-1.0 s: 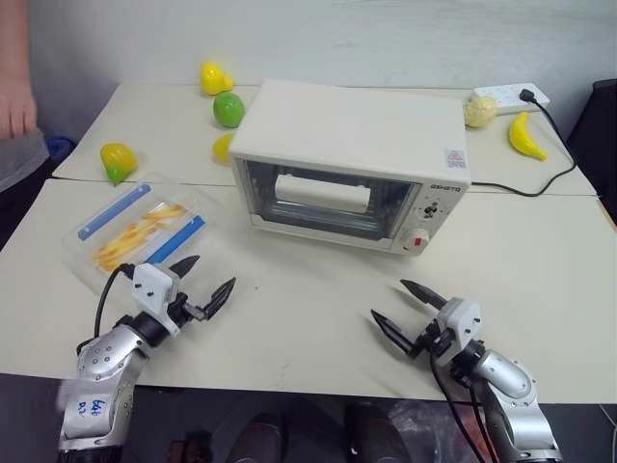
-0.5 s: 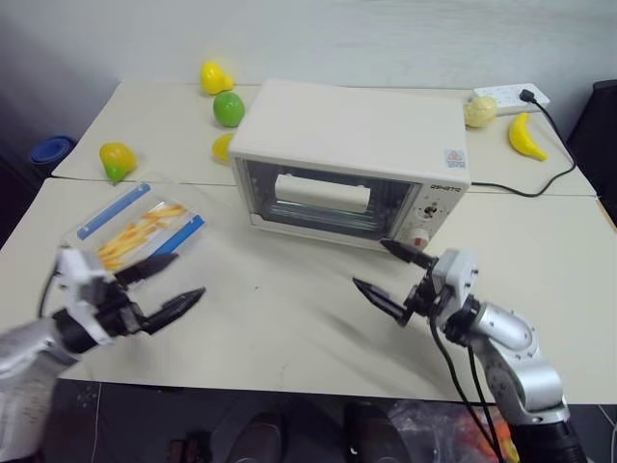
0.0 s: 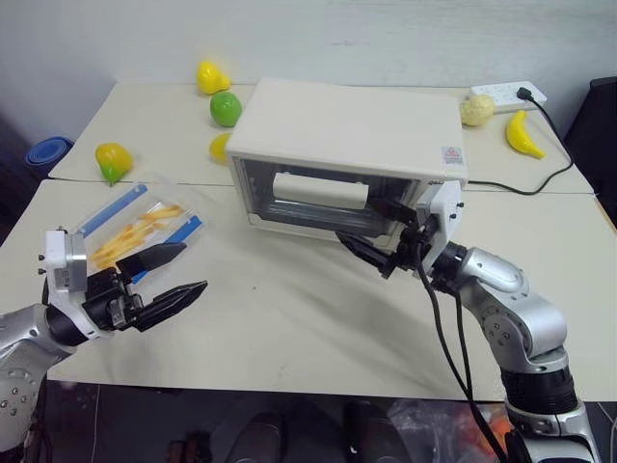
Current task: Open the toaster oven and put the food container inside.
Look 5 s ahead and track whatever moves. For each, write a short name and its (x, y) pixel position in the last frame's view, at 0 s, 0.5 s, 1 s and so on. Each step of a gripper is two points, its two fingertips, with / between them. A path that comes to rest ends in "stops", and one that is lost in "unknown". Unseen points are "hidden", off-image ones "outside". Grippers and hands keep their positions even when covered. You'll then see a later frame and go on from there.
clear food container with blue clips: (135, 237) (132, 237) (132, 235) (143, 233) (141, 234) (140, 234) (140, 234) (129, 229) (142, 224) (242, 266) (323, 246)
glass oven door with white handle: (322, 201) (319, 216) (323, 240) (332, 258) (330, 271) (328, 274) (326, 277) stops
left gripper: (186, 245)/(207, 283) (201, 228)/(223, 258) (229, 186)/(240, 195) (261, 226)/(265, 230) (227, 249)/(229, 253) (147, 248)/(151, 254) (67, 248)/(72, 255) (99, 238)/(101, 244) (98, 238)/(101, 246) (195, 244)/(195, 247) (274, 224)/(275, 229)
right gripper: (367, 201)/(335, 232) (356, 222)/(330, 264) (366, 246)/(345, 292) (403, 272)/(381, 316) (415, 275)/(392, 319) (397, 265)/(376, 315) (380, 256)/(359, 310) (381, 246)/(357, 298) (390, 252)/(365, 301) (414, 264)/(389, 310) (418, 270)/(389, 314)

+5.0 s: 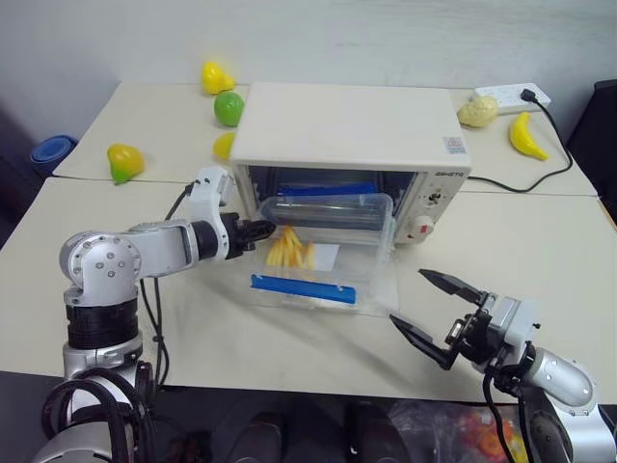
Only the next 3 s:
clear food container with blue clips: (323, 246) (328, 254) (335, 216) (333, 203) (330, 198) stops
glass oven door with white handle: (322, 278) (322, 278) (326, 278) (325, 278) (324, 278) (319, 272) (328, 214)
left gripper: (274, 224)/(275, 229) (210, 260)/(218, 273) (289, 259)/(291, 262) (251, 268)/(255, 287) (205, 292)/(210, 329) (204, 261)/(214, 305) (191, 266)/(208, 307)
right gripper: (418, 270)/(389, 314) (395, 319)/(388, 351) (352, 259)/(350, 262) (383, 270)/(381, 274) (420, 299)/(419, 303) (378, 286)/(377, 289) (401, 281)/(397, 294)

